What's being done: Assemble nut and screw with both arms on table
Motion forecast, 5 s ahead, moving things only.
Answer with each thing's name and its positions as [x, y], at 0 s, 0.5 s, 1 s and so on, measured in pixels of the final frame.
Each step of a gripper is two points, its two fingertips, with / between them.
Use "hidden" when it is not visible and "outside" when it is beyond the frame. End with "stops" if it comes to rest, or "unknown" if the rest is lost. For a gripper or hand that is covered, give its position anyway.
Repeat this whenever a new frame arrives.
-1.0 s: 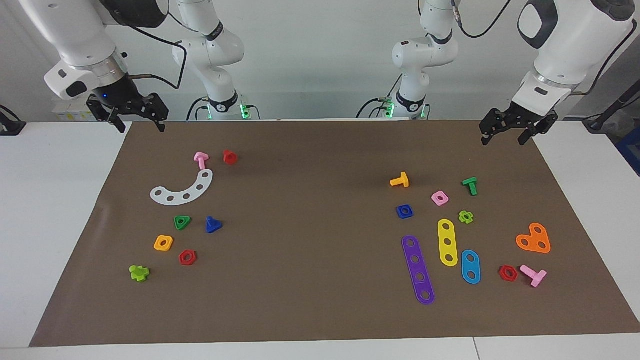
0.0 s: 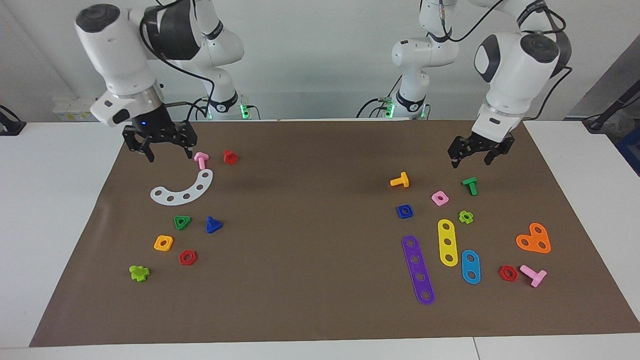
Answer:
blue triangular-head screw: [214, 225] [214, 225] [214, 225] [215, 225] [218, 226] [232, 224] [274, 216] [324, 224] [332, 232] stops
blue square nut: [404, 211] [404, 211] [404, 211] [404, 211] [405, 211] [407, 211] [411, 213] [411, 216] [404, 218] [387, 219] [362, 222]
robot's left gripper: [455, 166]/[486, 163] [427, 196]/[454, 193] [410, 213]/[433, 210] [398, 219]/[419, 216] [398, 214]/[412, 212] [401, 213]/[414, 211] [405, 214]/[418, 212] [404, 217]/[417, 215] [395, 219]/[408, 216] [379, 220]/[393, 217] [343, 225]/[356, 223]
robot's right gripper: [155, 160]/[190, 157] [195, 207]/[226, 201] [202, 223]/[224, 218] [204, 223]/[218, 219] [208, 223]/[214, 221] [231, 221]/[237, 220] [290, 211]/[296, 210] [322, 225]/[327, 225] [330, 226]/[337, 226] [316, 224]/[344, 222] [272, 214]/[304, 213]

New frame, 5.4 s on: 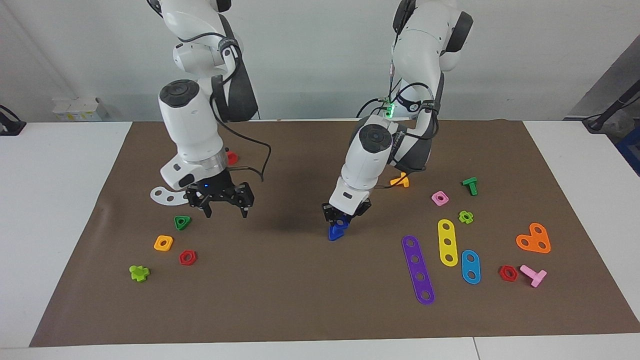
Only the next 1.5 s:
robot's left gripper: [333, 224]/[346, 222] [328, 227]/[341, 224] [330, 231]/[343, 229] [337, 232]/[365, 226]
robot's right gripper: [212, 215]/[245, 215] [157, 172]/[191, 175] [130, 129]/[165, 130] [127, 129]/[162, 130]

